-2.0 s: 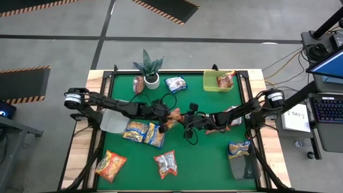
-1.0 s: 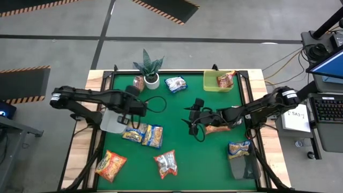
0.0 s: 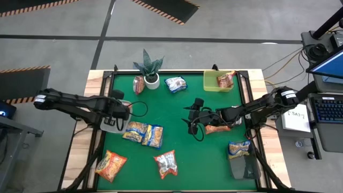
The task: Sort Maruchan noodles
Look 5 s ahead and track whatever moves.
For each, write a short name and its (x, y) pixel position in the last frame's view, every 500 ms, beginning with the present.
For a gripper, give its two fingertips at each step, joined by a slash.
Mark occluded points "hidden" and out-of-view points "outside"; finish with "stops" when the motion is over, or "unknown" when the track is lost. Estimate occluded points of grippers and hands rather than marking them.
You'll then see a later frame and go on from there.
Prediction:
reddish-brown noodle packet: (138, 85) (138, 85) (138, 85) (138, 85) (138, 85) hidden (138, 85) hidden hidden hidden (158, 107)
robot's left gripper: (120, 106)/(119, 107) (121, 104)/(120, 106) (122, 97)/(121, 102) (133, 92)/(135, 98) (138, 85)/(141, 88) (136, 84)/(142, 88) (136, 84)/(143, 88) (136, 84)/(142, 88) (137, 88)/(139, 89) (138, 90)/(138, 90) (158, 105)/(158, 105)
robot's right gripper: (181, 118)/(183, 108) (181, 118)/(183, 108) (181, 118)/(183, 108) (182, 115)/(185, 106) (190, 102)/(194, 93) (194, 104)/(198, 94) (194, 104)/(198, 94) (195, 104)/(198, 95) (195, 104)/(198, 95) (195, 104)/(198, 95) (192, 109)/(195, 99)

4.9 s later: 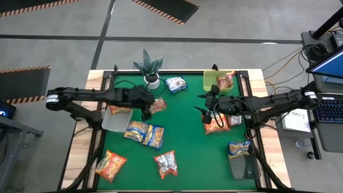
reddish-brown noodle packet: (156, 106) (166, 110) (175, 115) (177, 118) (179, 117) (193, 105) (210, 90) (220, 80) (219, 80) hidden hidden
robot's left gripper: (153, 104)/(153, 104) (169, 111)/(169, 111) (173, 114)/(173, 114) (175, 119)/(175, 119) (169, 110)/(169, 112) (158, 97)/(158, 100) (146, 86)/(147, 89) (140, 84)/(142, 86) stops
robot's right gripper: (194, 106)/(196, 97) (184, 116)/(186, 106) (179, 119)/(180, 108) (177, 122)/(176, 114) (180, 118)/(180, 116) (185, 97)/(186, 95) (212, 73)/(215, 72) (219, 72)/(221, 72) (218, 75)/(220, 75) stops

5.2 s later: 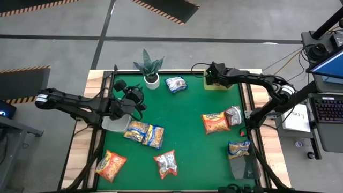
white and blue noodle packet: (176, 84) (176, 84) (176, 84) (176, 84) (176, 84) (176, 84) (176, 84) (174, 83) (173, 83) (177, 88) (180, 93)
robot's left gripper: (140, 84)/(142, 86) (140, 84)/(142, 86) (146, 91)/(148, 93) (160, 99)/(161, 101) (158, 95)/(159, 97) (149, 93)/(150, 95) (143, 91)/(144, 94) (143, 92)/(144, 94) (143, 92)/(144, 94) (143, 92)/(145, 94) (148, 97)/(149, 100)
robot's right gripper: (218, 76)/(223, 75) (220, 73)/(225, 72) (217, 75)/(223, 73) (202, 90)/(206, 87) (190, 94)/(192, 92) (177, 92)/(182, 87) (177, 96)/(178, 86) (175, 89)/(178, 80) (176, 86)/(177, 84) (180, 87)/(180, 87) (184, 102)/(184, 102)

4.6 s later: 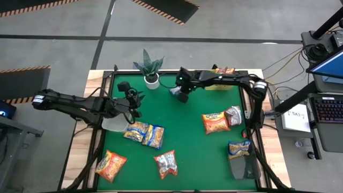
white and blue noodle packet: (178, 89) (180, 94) (182, 99) (183, 100) (182, 100) (181, 100) (179, 99) (178, 98) (179, 99) (197, 123) (217, 140)
robot's left gripper: (143, 92)/(145, 94) (151, 103)/(152, 106) (169, 109)/(169, 111) (177, 104)/(177, 104) (175, 102)/(175, 102) (174, 102)/(174, 102) (173, 102)/(173, 102) (172, 102)/(172, 102) (164, 99)/(164, 99) (160, 95)/(160, 95) (161, 95)/(161, 95)
robot's right gripper: (181, 90)/(181, 90) (185, 105)/(185, 105) (190, 110)/(190, 110) (195, 98)/(196, 97) (189, 96)/(196, 94) (184, 101)/(191, 97) (179, 102)/(183, 99) (180, 101)/(181, 100) (181, 99)/(181, 99) (201, 123)/(201, 123) (241, 159)/(241, 159)

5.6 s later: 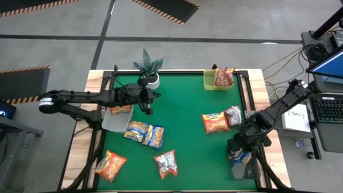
white and blue noodle packet: (238, 155) (241, 161) (243, 167) stops
robot's left gripper: (161, 95)/(161, 95) (161, 95)/(161, 95) (161, 95)/(161, 95) (161, 94)/(161, 94) (161, 107)/(161, 107) (149, 128)/(149, 128) (146, 141)/(146, 141) (147, 140)/(147, 140) (149, 139)/(149, 139) stops
robot's right gripper: (246, 154)/(246, 154) (244, 158)/(247, 157) (229, 156)/(233, 155) (217, 142)/(217, 142) (202, 122)/(202, 122) (177, 120)/(177, 120) (168, 127)/(168, 126) (162, 129)/(165, 122) (159, 134)/(162, 127) (156, 135)/(159, 128) (155, 137)/(158, 131)

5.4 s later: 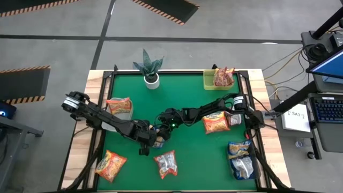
blue and yellow noodle packet: (156, 136) (155, 138) (161, 140) (173, 142) (194, 144) (220, 148) (231, 154) (240, 160) (241, 163) stops
robot's left gripper: (151, 139)/(151, 139) (150, 135)/(150, 135) (150, 120)/(150, 120) (152, 112)/(152, 112) (153, 112)/(153, 112) (157, 113)/(157, 113) (158, 113)/(158, 113) stops
robot's right gripper: (155, 136)/(157, 132) (156, 137)/(157, 135) (156, 136)/(156, 135) (159, 138)/(159, 137) (198, 144)/(198, 143) (234, 147)/(234, 146) (246, 161)/(245, 160) (243, 162)/(243, 161) (244, 163)/(244, 159) (246, 163)/(246, 162) (247, 157)/(247, 157)

